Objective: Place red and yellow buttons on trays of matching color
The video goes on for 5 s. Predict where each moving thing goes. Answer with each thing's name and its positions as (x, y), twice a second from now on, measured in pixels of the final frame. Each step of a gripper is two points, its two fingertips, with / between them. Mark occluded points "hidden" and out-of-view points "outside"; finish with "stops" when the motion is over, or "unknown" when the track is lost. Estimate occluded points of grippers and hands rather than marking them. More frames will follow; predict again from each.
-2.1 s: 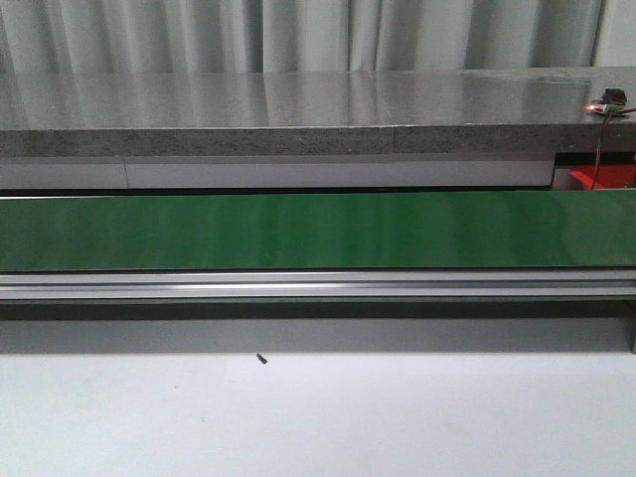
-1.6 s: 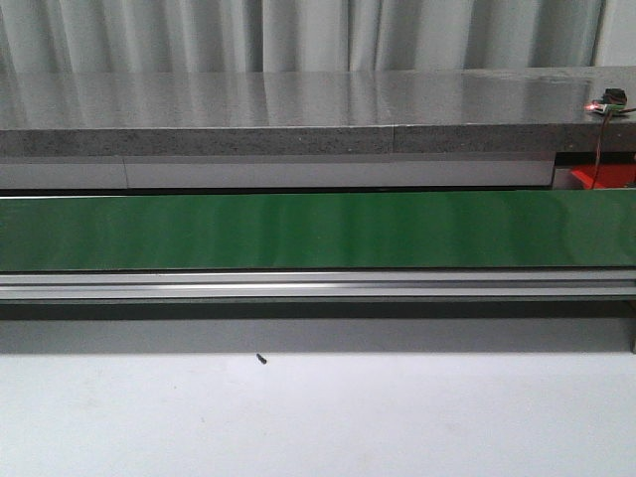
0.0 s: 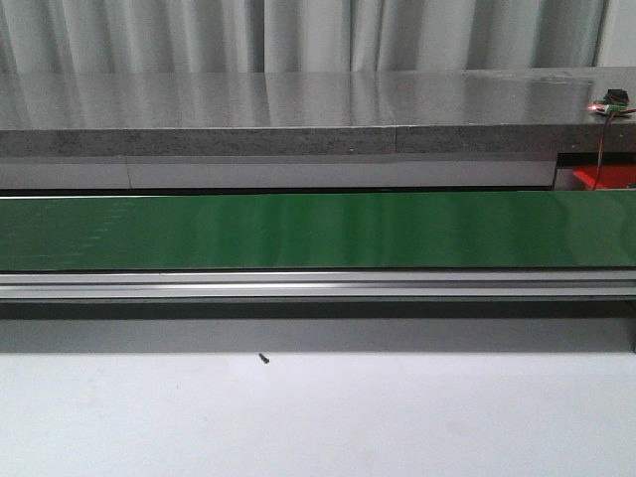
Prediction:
yellow push button: hidden hidden hidden hidden hidden (2, 196) (15, 188) (47, 187) (85, 187) (119, 187) (155, 186)

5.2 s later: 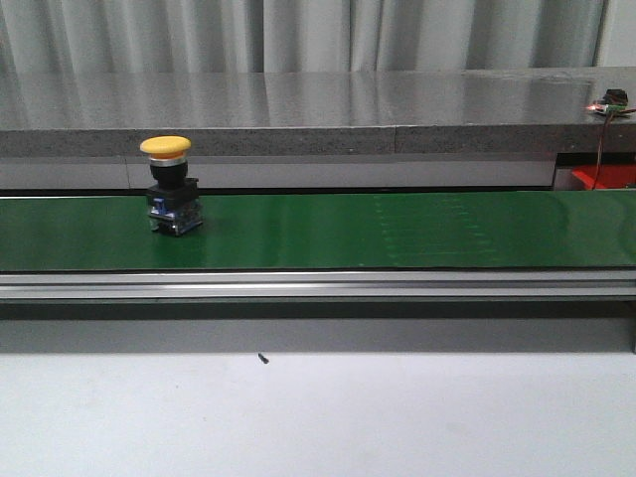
yellow push button: (172, 186) (208, 185) (243, 185) (278, 184) (312, 184) (351, 184) (383, 183) (469, 107) hidden hidden hidden
red push button: hidden hidden hidden hidden (14, 193) (43, 192) (78, 192) (113, 191) (147, 191) (182, 191) (219, 190)
robot's right gripper: outside outside outside outside (498, 53)/(547, 58) (365, 108)/(411, 109) (363, 176)/(393, 172) (402, 103)/(432, 101) outside outside outside

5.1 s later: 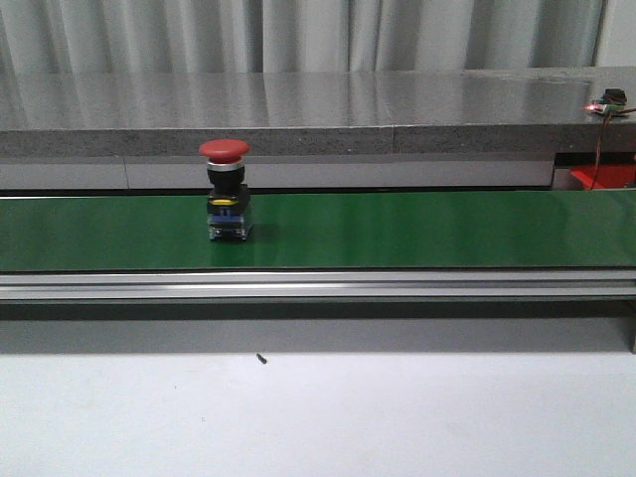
red push button: (227, 190) (264, 190) (303, 189) (342, 189) (380, 188) (418, 188) (455, 187) (488, 183) (492, 166) hidden hidden
robot's right gripper: outside outside outside outside outside (574, 127)/(629, 120) (485, 165)/(534, 157) (465, 168)/(509, 162) (492, 132)/(525, 130) outside outside

